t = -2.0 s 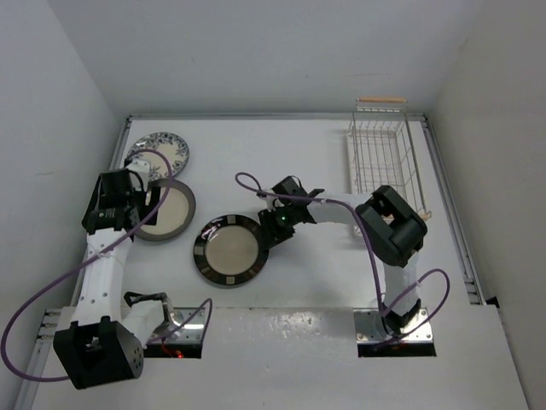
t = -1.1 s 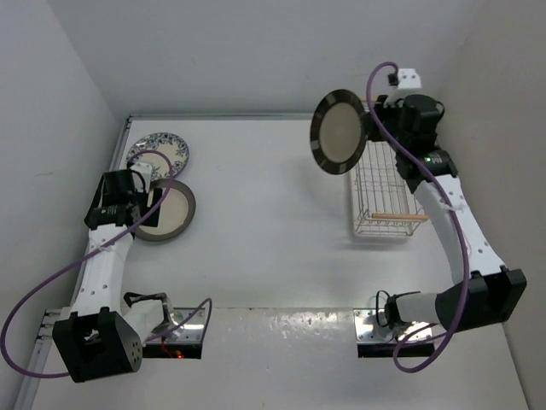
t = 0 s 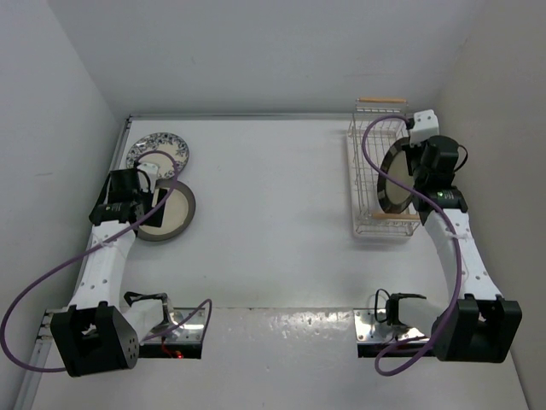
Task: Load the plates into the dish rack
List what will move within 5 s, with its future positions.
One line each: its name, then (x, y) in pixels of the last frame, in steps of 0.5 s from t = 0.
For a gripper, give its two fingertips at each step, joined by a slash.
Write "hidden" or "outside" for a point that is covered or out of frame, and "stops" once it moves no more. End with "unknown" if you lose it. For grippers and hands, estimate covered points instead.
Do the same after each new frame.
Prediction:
black striped-rim plate: (397, 175) (408, 166) (408, 180) stops
gray-rimmed cream plate: (163, 210) (163, 210) (163, 210) (163, 210) (164, 210) (179, 212) (208, 212) (228, 213) (248, 194) (346, 123) (388, 155)
robot's left gripper: (123, 211)/(154, 217) (123, 211)/(154, 217) (123, 211)/(154, 217) (129, 215)/(159, 221) (121, 235)/(145, 231) (154, 222)/(154, 222) (189, 192)/(189, 192) (208, 193)/(208, 193) (182, 167)/(200, 179) (146, 174)/(170, 179) (146, 177)/(170, 182)
robot's right gripper: (421, 151)/(422, 151) (428, 138)/(429, 137) (424, 153)/(425, 153) (407, 155)/(435, 149) (402, 140)/(439, 132) (385, 147)/(421, 135) (293, 185)/(311, 171) (243, 205)/(252, 194) (260, 192)/(262, 191) (370, 124)/(374, 123) (408, 161)/(412, 161)

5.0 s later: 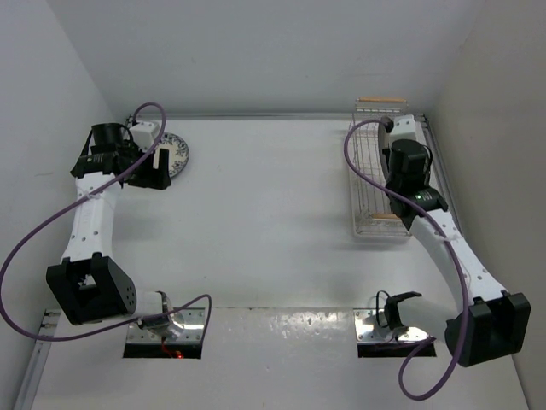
gray-rimmed cream plate: (387, 154) (392, 171) (389, 172) (389, 173) (389, 173) (389, 174) (390, 176) stops
blue floral plate: (158, 157) (158, 157) (158, 157) (158, 157) (158, 157) (158, 157) (158, 157) (158, 157) (158, 157) (158, 157) (168, 162)
robot's left gripper: (146, 177)/(170, 182) (147, 179)/(171, 184) (146, 180)/(170, 184) (147, 180)/(171, 184) (146, 181)/(170, 185) (146, 181)/(170, 185) (145, 181)/(170, 185) (145, 181)/(169, 185) (137, 180)/(161, 181) (127, 177)/(146, 170) (135, 167)/(141, 164)
robot's right gripper: (408, 158)/(412, 158) (410, 174)/(414, 174) (407, 175)/(410, 176) (406, 176)/(409, 176) (401, 177)/(410, 177) (404, 177)/(409, 177) (404, 181)/(409, 181) (392, 185)/(413, 185) (387, 153)/(419, 148) (379, 142)/(413, 136) (342, 123)/(373, 112)

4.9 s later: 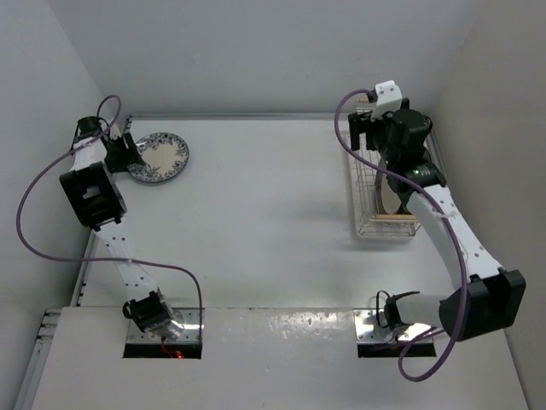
blue floral plate: (158, 157) (194, 175) (235, 204) (240, 220) (261, 193) (307, 145) (354, 148) (374, 162) (372, 176) (371, 182) (372, 182)
robot's left gripper: (130, 170)/(144, 164) (157, 165)/(157, 165) (221, 181)/(221, 181) (234, 191)/(234, 191) (203, 159)/(214, 165) (160, 157)/(174, 159) (153, 165)/(167, 165) (152, 170)/(166, 169) (149, 170)/(164, 170) (144, 171)/(158, 170) (143, 171)/(157, 171)
robot's right gripper: (354, 127)/(386, 117) (311, 128)/(338, 115) (271, 191)/(288, 181) (267, 215)/(272, 213) (281, 200)/(282, 200) (339, 148)/(341, 147) (402, 145)/(403, 145) (395, 173)/(397, 174) (393, 184)/(394, 184) (385, 178)/(397, 180) (364, 150)/(404, 148)

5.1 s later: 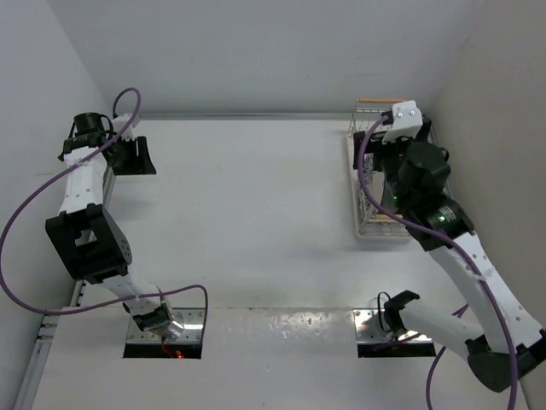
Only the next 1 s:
robot's left gripper: (141, 171)/(155, 171) (150, 203)/(166, 207) (155, 225)/(172, 233)
robot's right gripper: (357, 138)/(398, 130) (308, 262)/(328, 240) (317, 261)/(341, 243)

